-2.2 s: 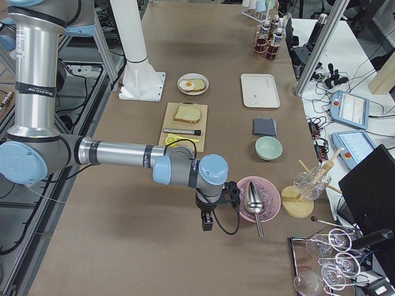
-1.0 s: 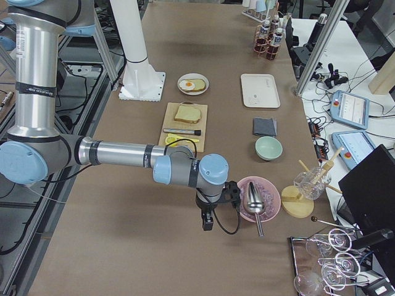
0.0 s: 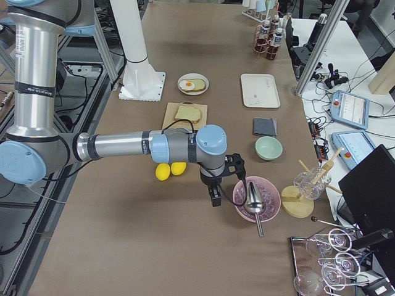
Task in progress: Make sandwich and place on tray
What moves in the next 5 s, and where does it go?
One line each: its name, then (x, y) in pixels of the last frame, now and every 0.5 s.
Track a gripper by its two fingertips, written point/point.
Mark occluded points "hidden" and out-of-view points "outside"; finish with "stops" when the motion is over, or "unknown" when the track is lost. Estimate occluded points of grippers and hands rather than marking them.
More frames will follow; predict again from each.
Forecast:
plain bread slice: (188, 114) (188, 114) (188, 114) (188, 114) (188, 114) (188, 114) (188, 114) (188, 114) (189, 109) (192, 103) (193, 95)
robot's left gripper: outside outside outside (227, 14)/(223, 16) (219, 36)/(217, 37) (213, 49)/(211, 51) (211, 52)/(209, 54) stops
robot's right gripper: (210, 182)/(215, 203) (216, 162)/(222, 182) (220, 149)/(225, 168) (219, 132)/(220, 149) (209, 117)/(207, 132) (199, 110)/(196, 123) (192, 115)/(191, 125) (190, 118)/(189, 125) (190, 119)/(190, 121) (195, 112)/(194, 113) (198, 90)/(198, 90)

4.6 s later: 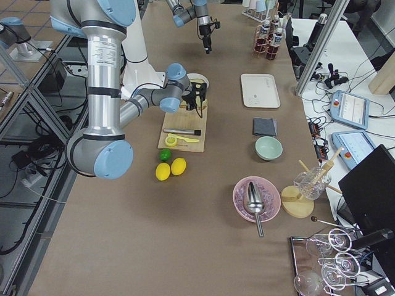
plain bread slice: (193, 101) (194, 93) (194, 86) stops
robot's left gripper: (211, 52)/(209, 54) (211, 52)/(209, 54) (211, 52)/(209, 54) (211, 52)/(209, 54) (211, 52)/(209, 54) (211, 52)/(209, 54) (212, 52)/(210, 54) (210, 54)/(208, 57) (210, 58)/(208, 61) (201, 66)/(198, 70) (196, 70)/(193, 74)
robot's right gripper: (196, 107)/(196, 108) (199, 86)/(199, 86) (199, 80)/(200, 81) (199, 82)/(199, 83) (197, 84)/(197, 84) (197, 82)/(198, 87) (200, 79)/(202, 92) (218, 94)/(218, 107) (229, 132)/(233, 146) (215, 176)/(221, 195) (209, 185)/(215, 206)

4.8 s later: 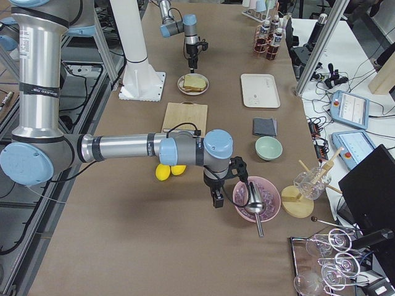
plain bread slice: (194, 83) (194, 83) (194, 83) (194, 83) (197, 81) (212, 77) (228, 73) (243, 73) (256, 78) (269, 83) (268, 86)
round white plate: (193, 84) (193, 84) (193, 84) (193, 84) (196, 83) (211, 79) (226, 75) (240, 74) (254, 79) (267, 84) (265, 87)
bread slice with fried egg: (193, 85) (193, 85) (193, 85) (192, 85) (196, 84) (211, 81) (226, 77) (241, 76) (254, 81) (267, 86) (265, 89)
robot's left gripper: (197, 69)/(193, 73) (196, 71)/(194, 74) (196, 73)/(195, 75) (196, 74)/(195, 76) (196, 76)/(195, 76) (203, 71)/(203, 71) (220, 64)/(220, 64) (243, 64)/(243, 64) (261, 69)/(261, 69) (264, 74)/(264, 74) (263, 77)/(263, 77)
robot's right gripper: (210, 184)/(216, 204) (209, 186)/(215, 206) (208, 186)/(213, 207) (208, 186)/(213, 207) (208, 187)/(213, 208) (206, 190)/(211, 211) (202, 193)/(206, 215) stops

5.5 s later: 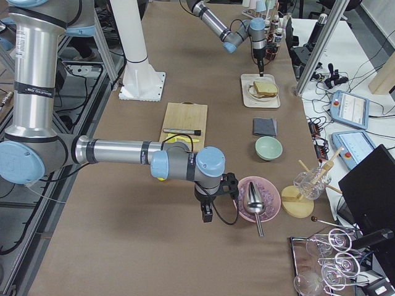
robot's left gripper: (262, 75)/(262, 77) (259, 69)/(260, 74) (249, 56)/(249, 60) (237, 32)/(235, 36) (232, 11)/(228, 15) outside outside outside stops

